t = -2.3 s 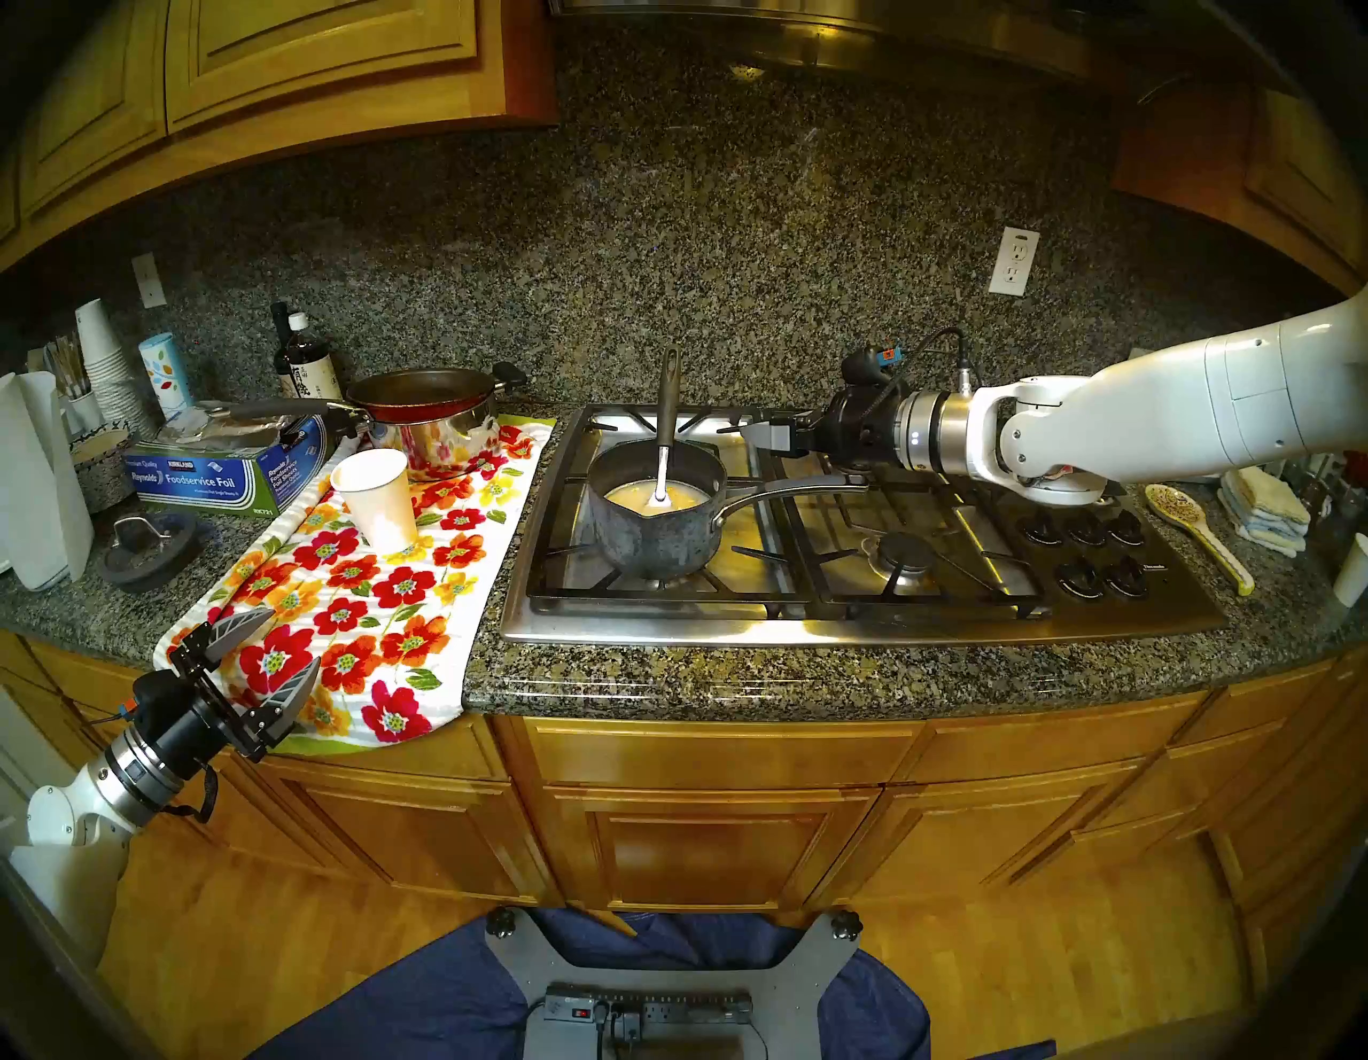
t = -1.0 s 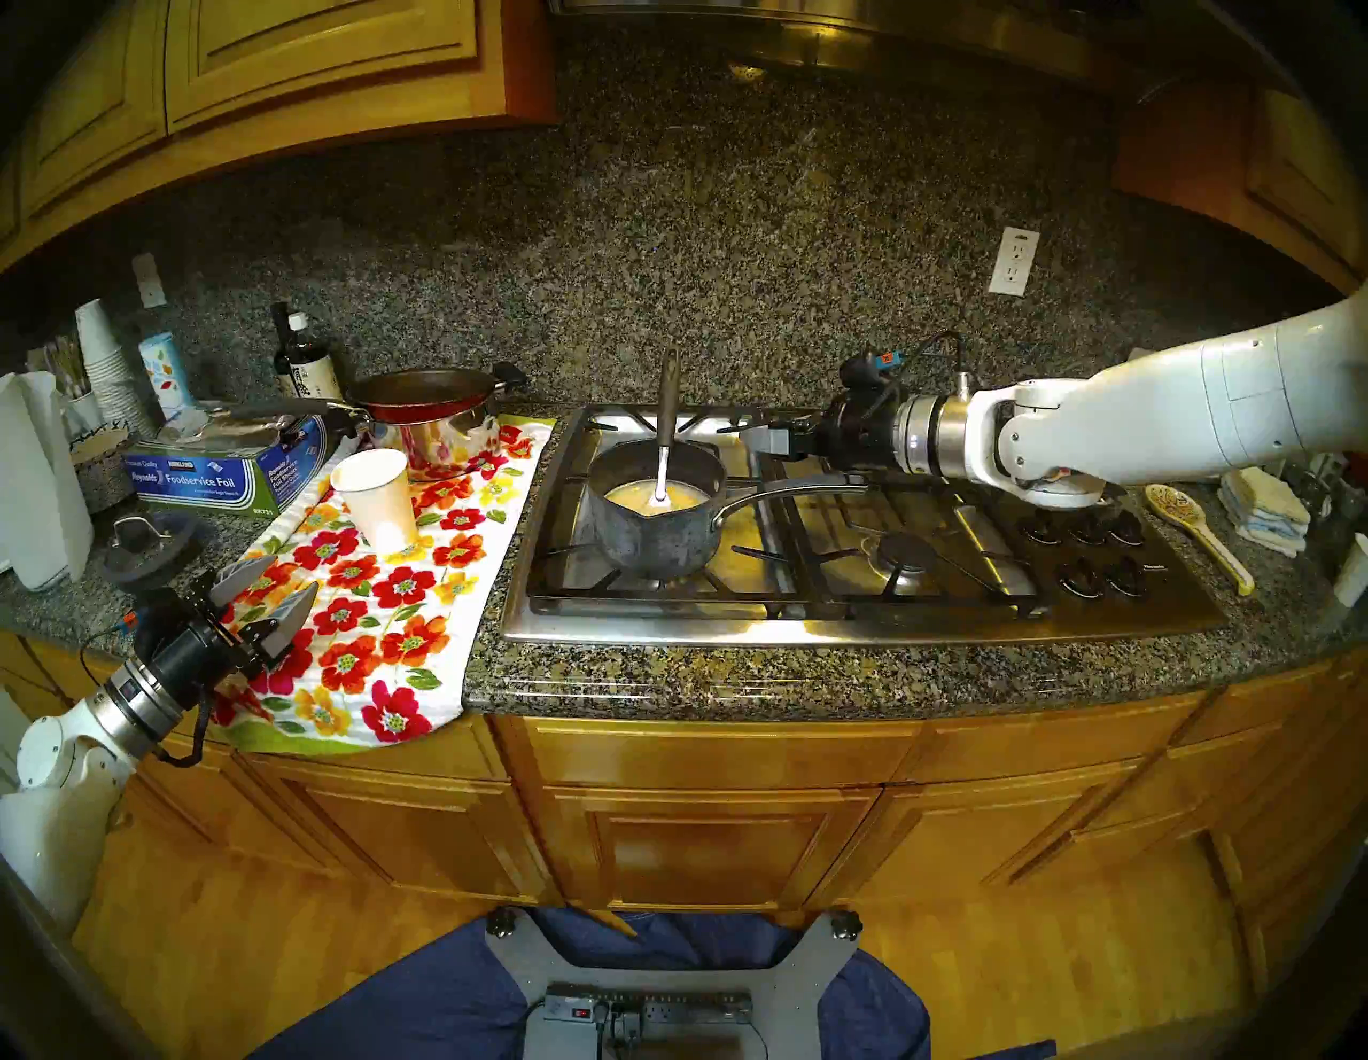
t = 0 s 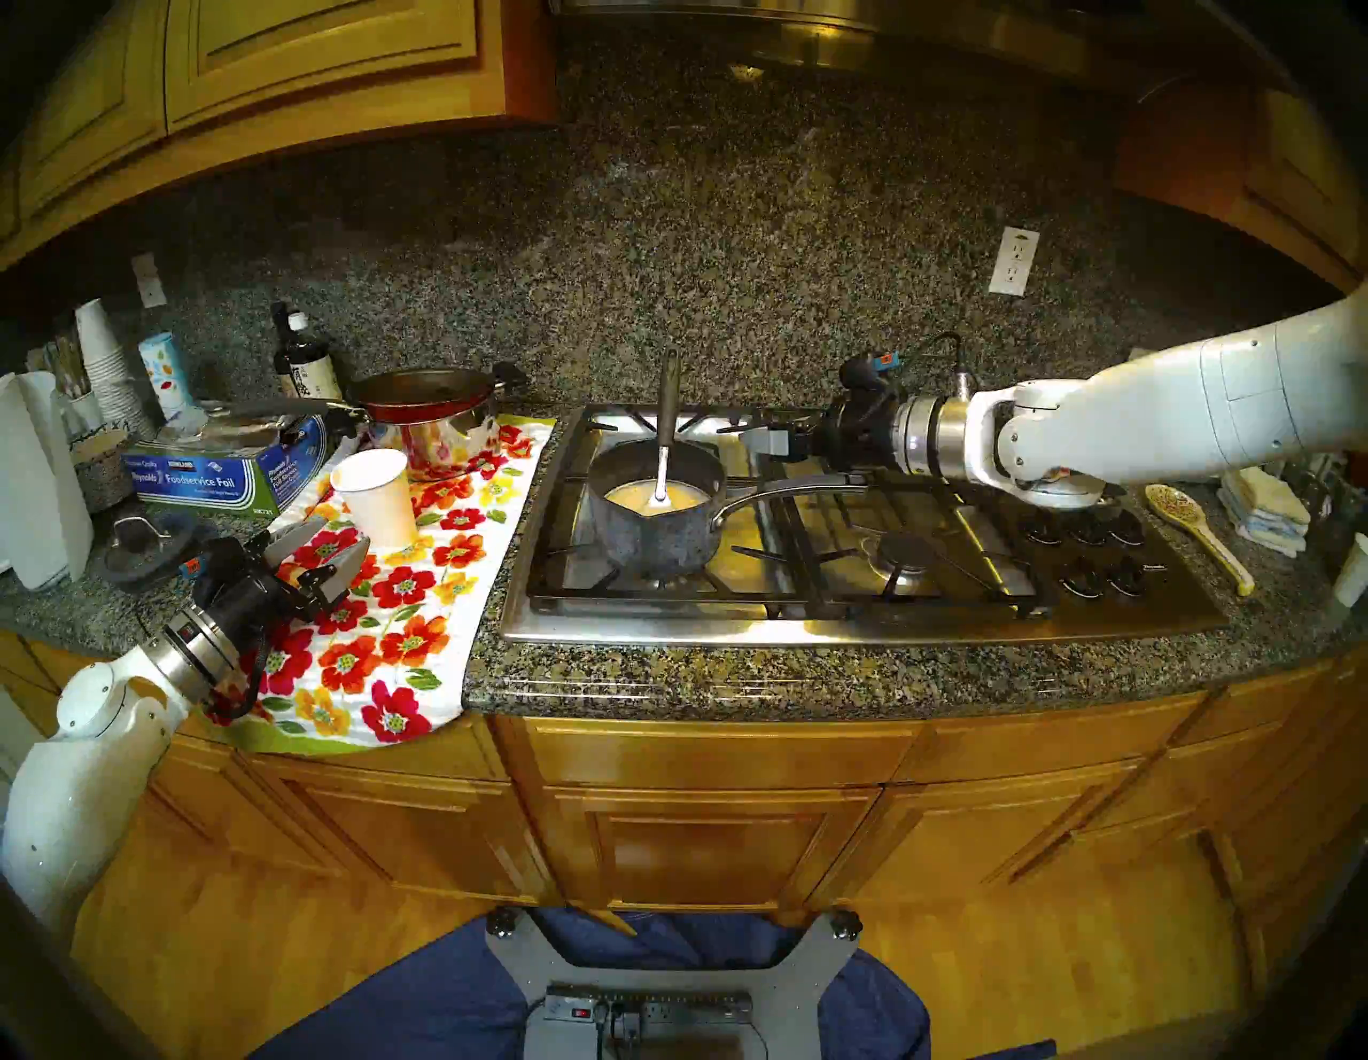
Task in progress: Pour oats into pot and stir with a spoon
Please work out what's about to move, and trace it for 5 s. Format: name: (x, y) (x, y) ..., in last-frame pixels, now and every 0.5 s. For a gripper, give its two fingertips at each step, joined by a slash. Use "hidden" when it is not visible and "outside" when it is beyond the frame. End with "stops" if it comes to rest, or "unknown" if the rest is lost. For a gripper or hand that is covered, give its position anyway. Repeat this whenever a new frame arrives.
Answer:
robot's left gripper: (298, 537)/(339, 559) (302, 534)/(344, 553) (319, 517)/(361, 539) (325, 513)/(367, 536) (331, 512)/(373, 538) (326, 511)/(369, 538) (315, 511)/(358, 537) (323, 513)/(365, 539) (329, 506)/(372, 533) (338, 501)/(381, 529) (350, 503)/(374, 519)

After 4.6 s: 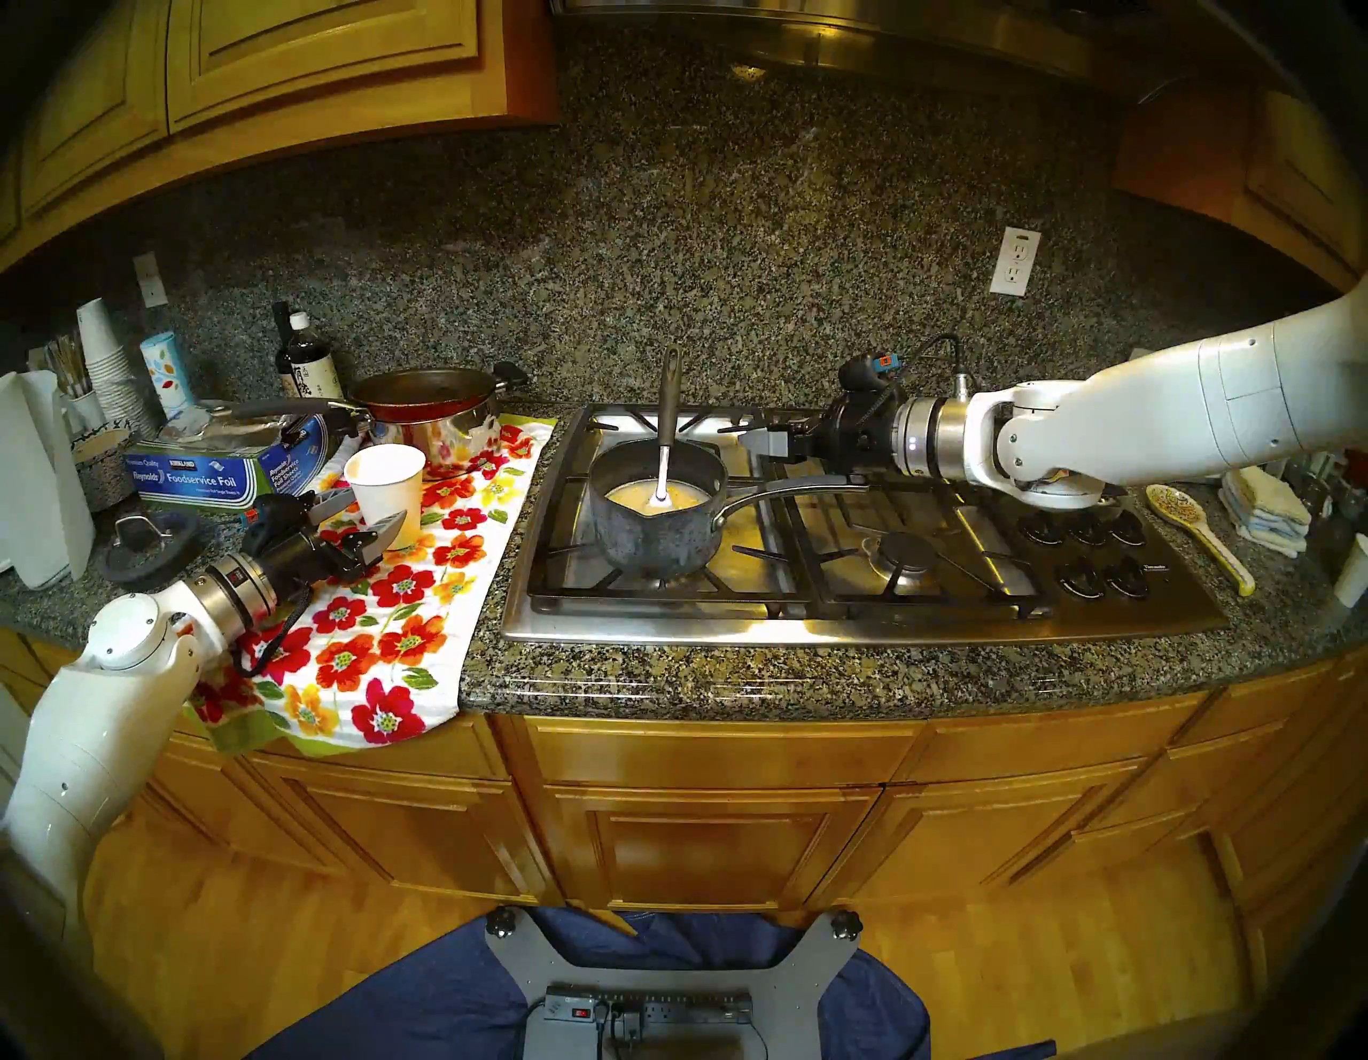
white paper cup: (387, 496) (391, 496) (398, 485) (416, 475) (434, 466) (460, 457) (488, 442) (519, 426) (546, 410) (573, 397) (598, 397)
robot's left gripper: (338, 500)/(381, 528) (352, 503)/(375, 519) (355, 491)/(382, 512) (367, 463)/(394, 489) (386, 464)/(410, 494) (404, 449)/(429, 483) (439, 440)/(465, 474) (469, 416)/(497, 452) (498, 399)/(526, 438) (524, 386)/(549, 428) (555, 385)/(576, 430)

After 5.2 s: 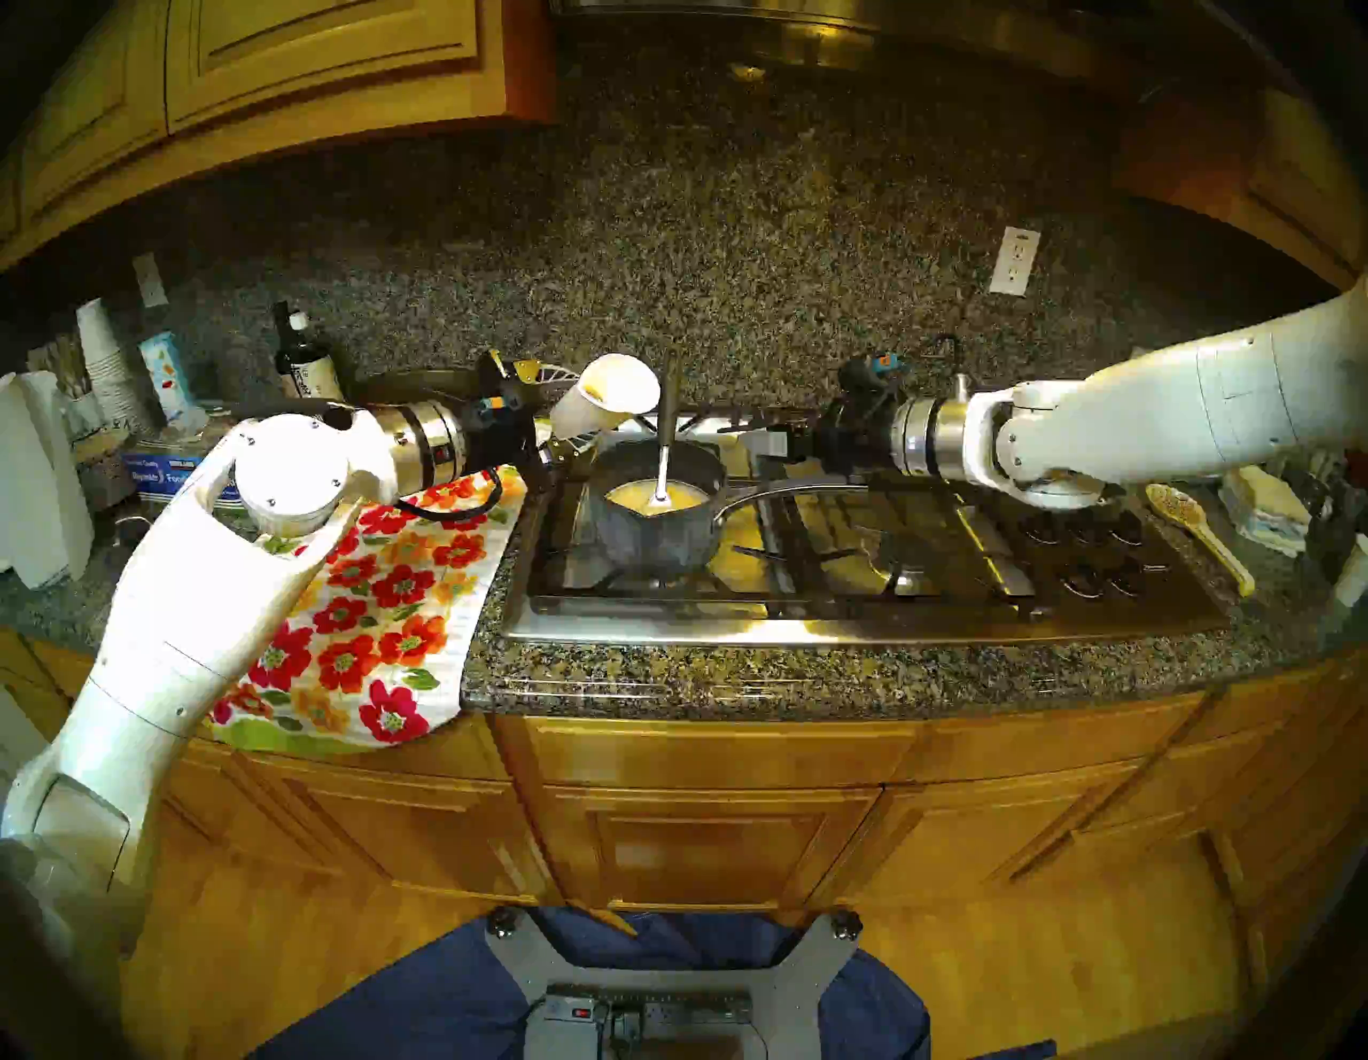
robot's left gripper: (557, 384)/(576, 431) (560, 382)/(575, 431) (567, 379)/(577, 429) (570, 385)/(577, 434) (575, 388)/(576, 435) (578, 391)/(576, 435) (581, 394)/(575, 434) (588, 395)/(579, 432) (592, 397)/(581, 431) (591, 398)/(577, 426) (586, 383)/(578, 415)

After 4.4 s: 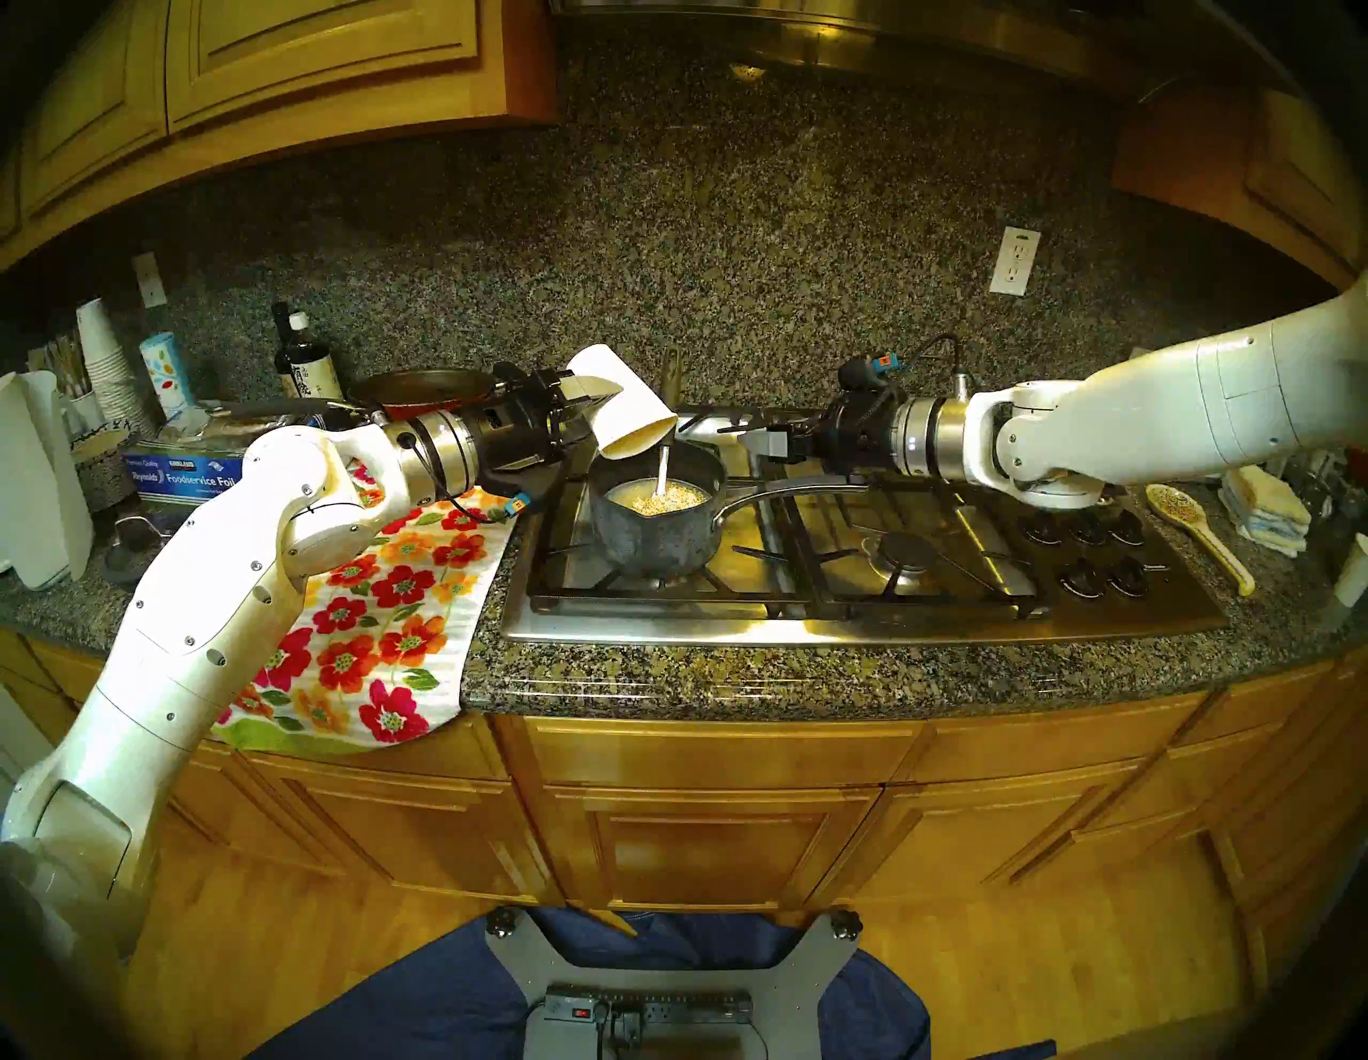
white paper cup: (620, 400) (613, 400) (606, 401) (590, 398) (538, 378) (487, 376) (445, 405) (416, 447) (399, 475) (387, 504) (385, 526)
robot's left gripper: (591, 398)/(578, 427) (590, 390)/(579, 420) (573, 388)/(564, 420) (563, 394)/(557, 429) (498, 371)/(512, 412) (434, 376)/(462, 415) (386, 407)/(421, 446) (359, 483)/(394, 517) (346, 502)/(381, 533) (337, 524)/(371, 551) (340, 544)/(372, 571)

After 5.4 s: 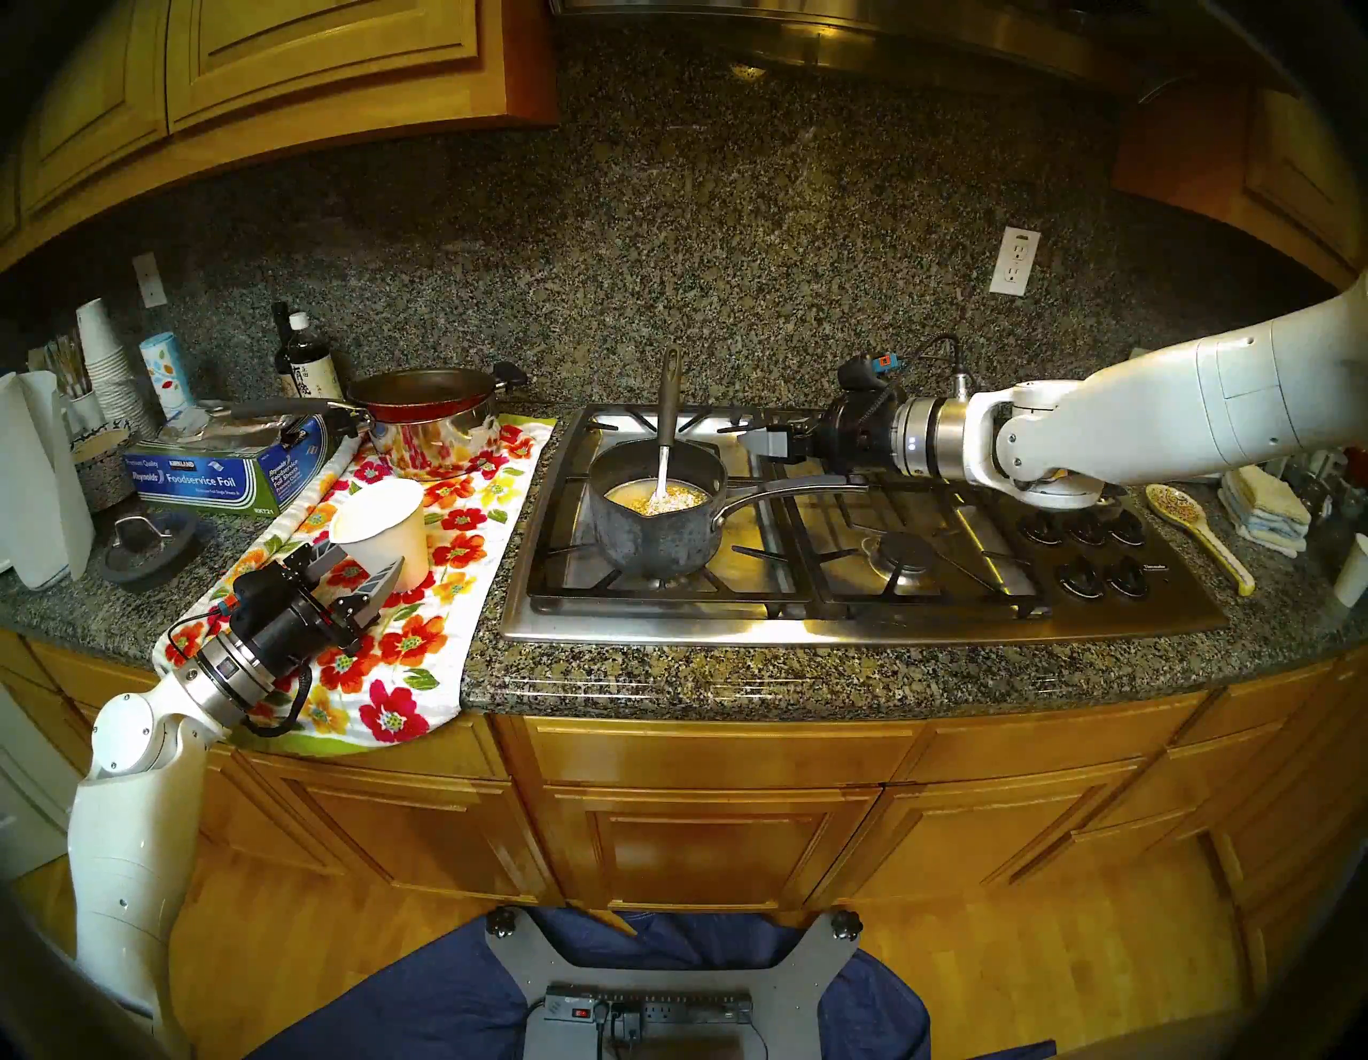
robot's left gripper: (340, 554)/(372, 581) (343, 555)/(387, 598) (341, 556)/(387, 600) (338, 554)/(384, 598) (322, 554)/(369, 598) (304, 550)/(352, 597) (276, 555)/(325, 608) (234, 552)/(283, 607) stops
robot's right gripper: (806, 429)/(770, 439) (806, 429)/(770, 439) (806, 429)/(770, 439) (806, 429)/(770, 439) (806, 429)/(770, 439) (806, 429)/(770, 439) (806, 429)/(770, 439) (806, 429)/(770, 439) (806, 429)/(770, 439) (783, 426)/(747, 434) (746, 418)/(712, 423)

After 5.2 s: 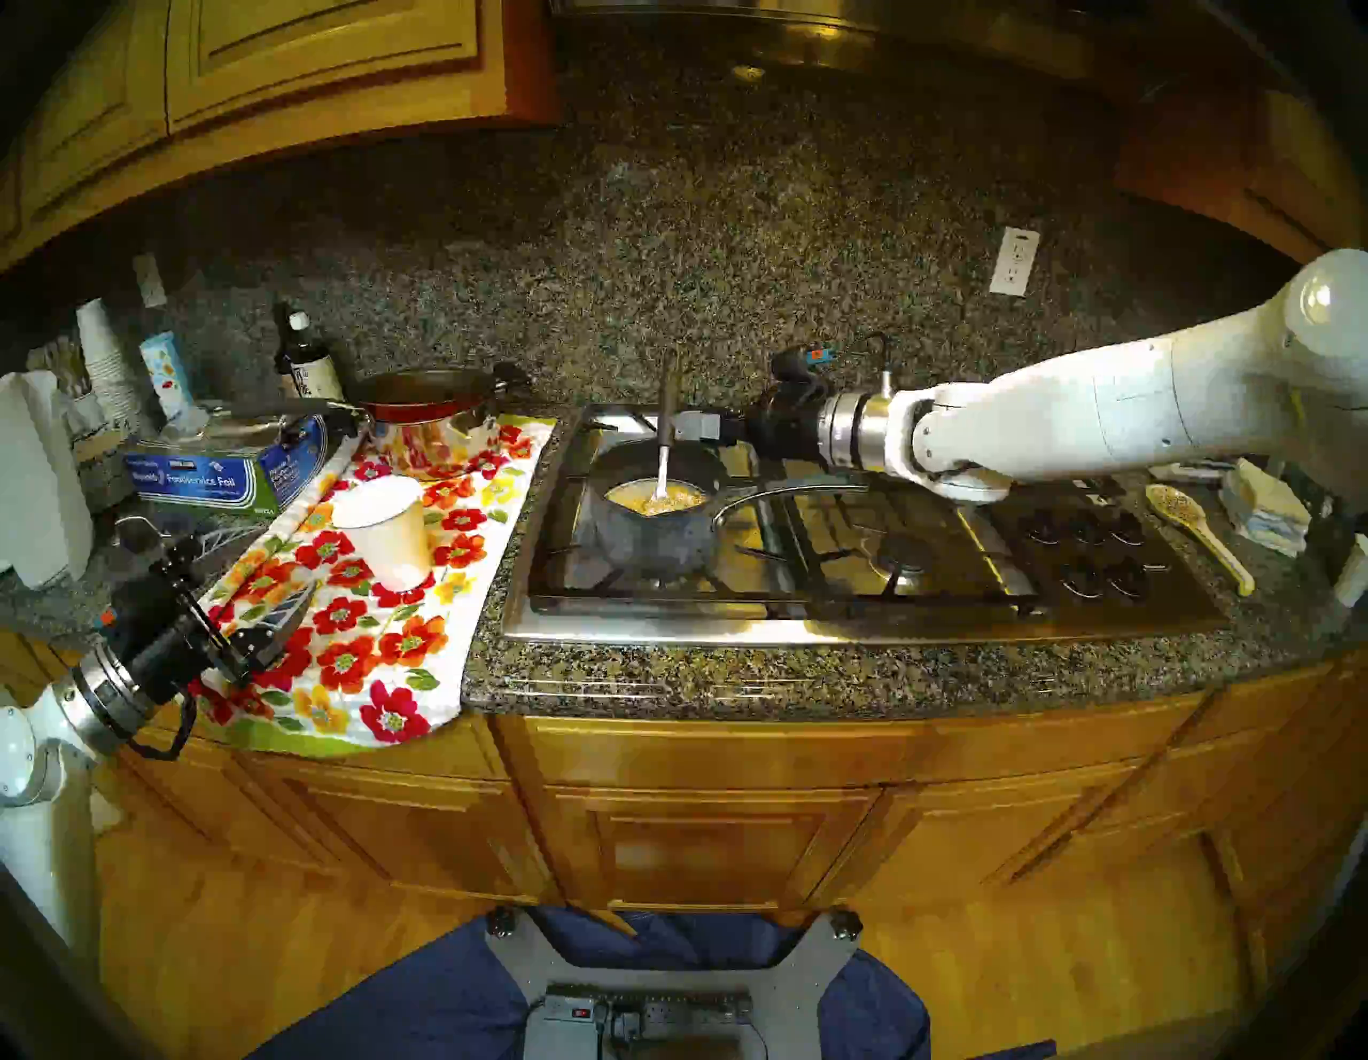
metal spoon with dark handle: (665, 436) (665, 436) (665, 436) (665, 436) (661, 430) (663, 421) (661, 411) (659, 406) (661, 401) (653, 398) (639, 408)
robot's right gripper: (735, 417)/(701, 421) (717, 414)/(684, 415) (699, 409)/(667, 412) (685, 410)/(654, 413) (666, 412)/(664, 412) (671, 401)/(669, 401) (666, 378)/(664, 379) (665, 377)/(663, 378) (672, 370)/(671, 371) (659, 357)/(658, 358) (646, 373)/(644, 373)

